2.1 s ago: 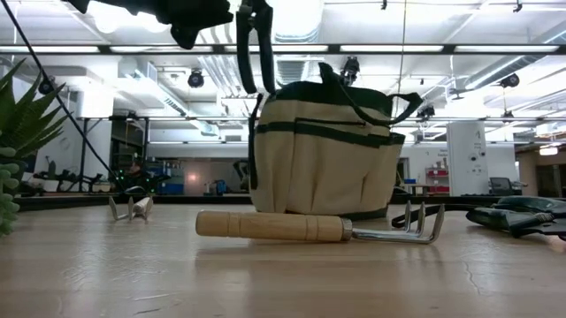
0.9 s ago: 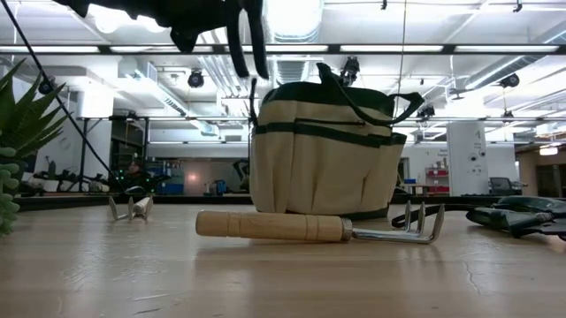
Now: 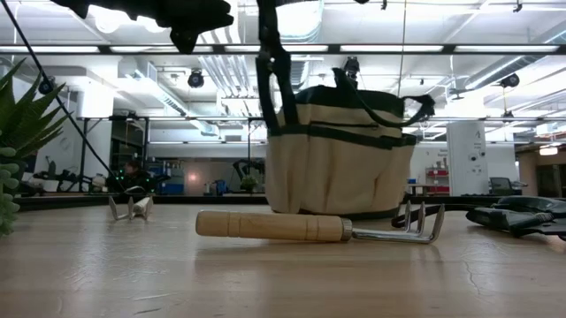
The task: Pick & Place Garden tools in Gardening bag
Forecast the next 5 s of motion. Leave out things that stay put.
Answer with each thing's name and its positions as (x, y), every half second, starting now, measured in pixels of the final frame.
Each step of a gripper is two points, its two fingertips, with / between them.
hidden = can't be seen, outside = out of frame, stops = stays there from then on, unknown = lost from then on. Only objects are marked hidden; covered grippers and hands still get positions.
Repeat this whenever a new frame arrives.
beige and green gardening bag: (338, 153) (344, 155) (350, 156) stops
straight-blade garden snips: (275, 75) (284, 97) (298, 122) (299, 125) (301, 125) (301, 125) (301, 125) (301, 125) (301, 125) (298, 126) (292, 127)
robot's left gripper: (233, 23)/(230, 12) (233, 23)/(230, 12) (233, 23)/(230, 12) (232, 23)/(230, 12) (231, 31)/(229, 20) (230, 35)/(228, 23) (232, 36)/(230, 24) (235, 42)/(233, 30) stops
robot's right gripper: (265, 2)/(266, 2) (274, 35)/(275, 35) (290, 79)/(291, 79) (283, 71)/(289, 71) (282, 49)/(295, 50) (325, 34)/(329, 34) (378, 83)/(371, 75) (402, 86)/(393, 83) (396, 107)/(387, 103) (391, 118)/(389, 118) (375, 111)/(374, 111)

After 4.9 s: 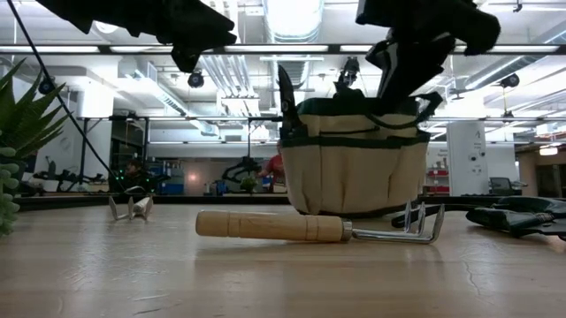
beige and green gardening bag: (355, 156) (352, 155) (359, 154) (367, 153) (372, 152) stops
robot's left gripper: (236, 41)/(234, 30) (236, 42)/(234, 30) (236, 42)/(234, 30) (236, 42)/(234, 29) (232, 44)/(230, 29) (230, 43)/(227, 27) (231, 44)/(228, 29) (231, 44)/(228, 29) (231, 44)/(228, 30) (235, 54)/(233, 41) (243, 67)/(241, 54)
robot's right gripper: (378, 112)/(378, 112) (355, 98)/(355, 98) (363, 101)/(363, 101) (357, 86)/(357, 86) (357, 87)/(357, 87) (358, 62)/(357, 67) (406, 21)/(395, 46) outside outside outside outside/(542, 185)

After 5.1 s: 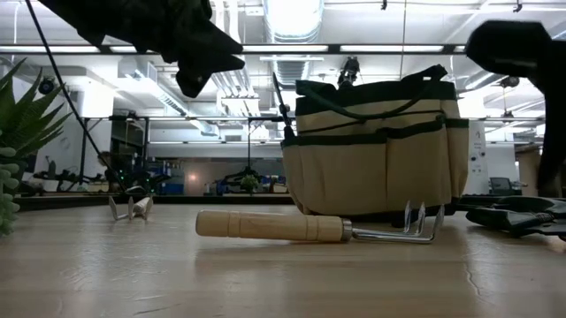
curved-blade pruning shears: (529, 217) (532, 217) (520, 218) (518, 221) (503, 221) (481, 218) (475, 216) stops
wooden-handled hand rake: (318, 227) (318, 227) (318, 227) (318, 227) (318, 227) (306, 228) stops
robot's right gripper: outside/(545, 188) outside outside (564, 247)/(536, 229) (517, 239)/(503, 228) (509, 216)/(509, 216) (485, 125)/(484, 125) (463, 162)/(440, 157) (498, 181)/(459, 171) (510, 187)/(467, 171) (470, 218)/(436, 199)

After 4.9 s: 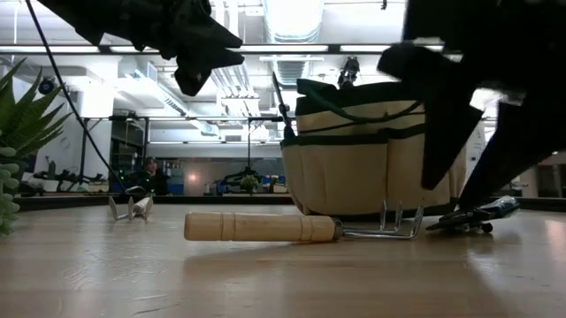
curved-blade pruning shears: (475, 216) (476, 216) (473, 216) (479, 205) (480, 178) (462, 141) (432, 104) (431, 72) (471, 50) (511, 61) (496, 59)
wooden-handled hand rake: (302, 228) (302, 228) (302, 228) (302, 228) (302, 228) (294, 229) (279, 230) (271, 232) stops
robot's left gripper: (242, 62)/(241, 47) (243, 63)/(242, 49) (243, 63)/(242, 49) (243, 63)/(242, 49) (243, 63)/(242, 49) (243, 47)/(240, 32) (261, 13)/outside (263, 16)/outside (263, 17)/outside (263, 18)/outside (267, 22)/(263, 3)
robot's right gripper: (466, 202)/(434, 185) (450, 230)/(421, 213) (449, 239)/(427, 228) (431, 230)/(428, 229) (423, 177)/(423, 177) (413, 102)/(413, 102) (402, 48)/(402, 48) outside outside outside outside

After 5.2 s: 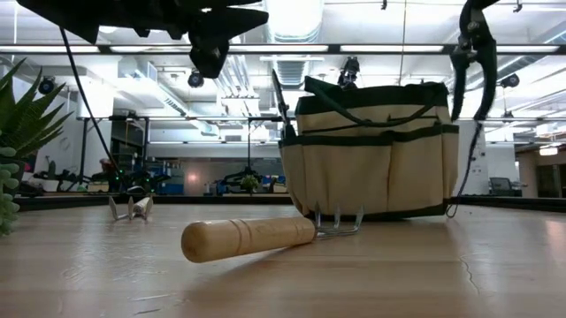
curved-blade pruning shears: (475, 53) (460, 61) (447, 51) (441, 11) (442, 2) (445, 4) (450, 28) (450, 56) (443, 57) (441, 64) (439, 72)
robot's left gripper: (268, 20)/outside (271, 32)/(268, 13) (279, 50)/(277, 34) (280, 48)/(278, 31) (280, 47)/(278, 30) stops
robot's right gripper: (476, 7)/(476, 8) (462, 16)/(463, 16) (454, 15)/(454, 15) outside outside outside outside (458, 23)/(458, 23) (450, 5)/(451, 5) (446, 17)/(446, 17) (442, 26)/(442, 26)

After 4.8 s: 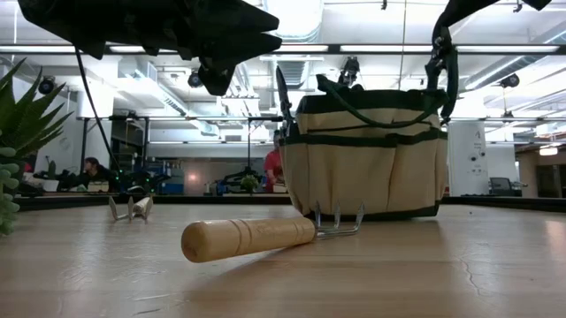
straight-blade garden snips: (291, 129) (292, 128) (293, 127) (293, 127) (297, 126) (301, 124) stops
curved-blade pruning shears: (441, 69) (436, 76) (432, 81) (432, 79) (429, 88) (427, 98) (418, 118) (413, 132) stops
robot's left gripper: (281, 43)/(278, 26) (280, 43)/(278, 26) (281, 43)/(278, 25) (281, 45)/(279, 28) (280, 47)/(278, 31) (280, 47)/(278, 30) (280, 47)/(278, 30) (280, 49)/(278, 33) (280, 49)/(278, 33) (279, 50)/(278, 33) (268, 51)/(262, 30)
robot's right gripper: (443, 25)/(443, 25) (436, 24)/(437, 24) (429, 38)/(429, 38) (420, 22)/(420, 22) (419, 43)/(419, 44) (422, 51)/(423, 51) (416, 71)/(416, 71) (415, 93)/(415, 93) (411, 91)/(412, 91) (398, 69)/(409, 71) (404, 46)/(412, 46)

